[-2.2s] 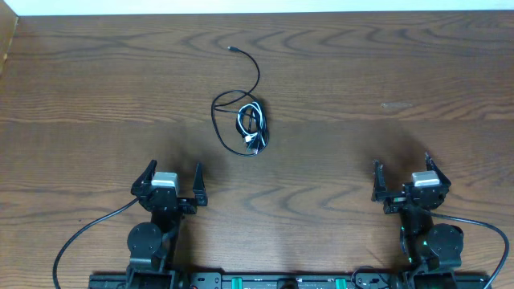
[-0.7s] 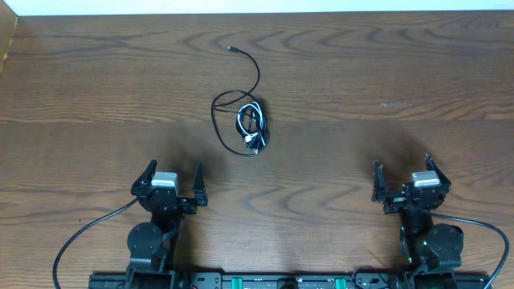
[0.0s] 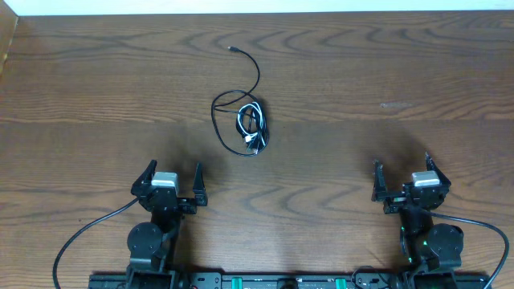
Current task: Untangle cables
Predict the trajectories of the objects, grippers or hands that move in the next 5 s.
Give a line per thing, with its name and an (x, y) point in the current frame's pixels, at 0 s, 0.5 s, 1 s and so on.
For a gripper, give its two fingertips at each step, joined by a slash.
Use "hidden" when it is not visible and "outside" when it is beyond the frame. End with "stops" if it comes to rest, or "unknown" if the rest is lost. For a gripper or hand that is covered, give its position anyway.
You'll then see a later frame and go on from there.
robot's left gripper: (157, 161)/(199, 166) (157, 161)/(199, 166) (157, 161)/(199, 166) (156, 161)/(199, 166) (156, 161)/(199, 166) (156, 161)/(199, 166) (157, 161)/(199, 166) (157, 161)/(199, 166) (155, 159)/(198, 163) (145, 151)/(191, 155) (137, 145)/(185, 146)

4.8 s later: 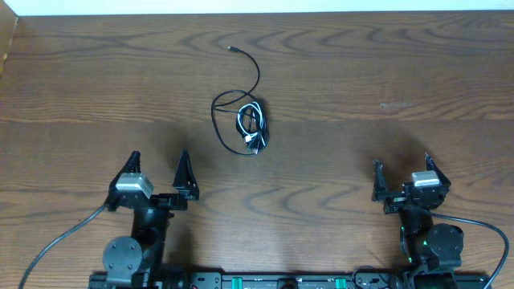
robot's left gripper: (140, 151)/(186, 153) (149, 135)/(196, 138) (158, 130)/(203, 128) (195, 133)/(196, 133) (187, 140)/(213, 134) (175, 134)/(213, 123) (176, 129)/(213, 116) (181, 138)/(216, 125) (183, 140)/(216, 128) (186, 135)/(214, 125) (185, 139)/(217, 128)

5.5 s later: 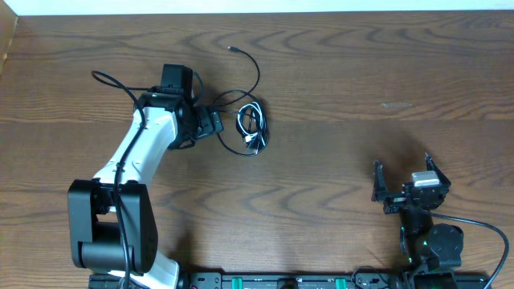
robot's left gripper: (184, 137)/(216, 125) (185, 136)/(213, 126) (182, 140)/(211, 130) (185, 148)/(209, 140) (169, 143)/(205, 132) (171, 148)/(202, 138) (172, 150)/(202, 141) (173, 155)/(202, 146) (171, 150)/(204, 140) (171, 148)/(204, 137) (176, 148)/(200, 139)

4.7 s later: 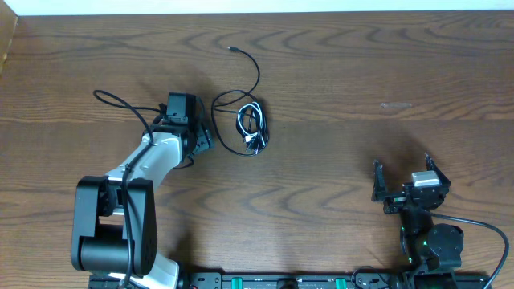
black cable: (243, 112) (243, 112) (243, 112) (244, 114) (247, 117) (247, 119) (246, 121) (249, 123) (263, 129) stops
white cable: (252, 126) (252, 126) (252, 126) (252, 128) (251, 130) (251, 132) (251, 134) (258, 135) (273, 144) stops
robot's left gripper: (174, 147)/(202, 138) (174, 147)/(202, 139) (183, 139)/(206, 131) (198, 111)/(223, 97) (235, 106)/(236, 105) (230, 109)/(231, 109) (230, 105)/(231, 104) (248, 114)/(249, 114) (242, 126)/(278, 122) (246, 113)/(282, 110) (246, 113)/(282, 110)

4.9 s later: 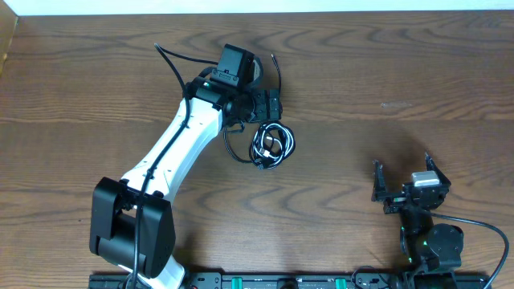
black cable: (263, 129) (263, 129) (263, 129) (263, 129) (263, 129) (263, 129) (263, 129) (261, 127) (259, 125) (263, 121) (276, 117)
white cable: (273, 144) (273, 144) (273, 144) (273, 144) (273, 144) (273, 144) (273, 144) (270, 142) (268, 140) (270, 138) (283, 135)
robot's right gripper: (378, 164)/(424, 158) (378, 164)/(424, 158) (378, 164)/(424, 158) (377, 162)/(424, 154) (376, 155)/(428, 132) (371, 102)/(419, 82) (362, 95)/(370, 95) (305, 111)/(321, 112) (268, 126)/(278, 125) (269, 123)/(271, 123) (302, 121)/(303, 122)

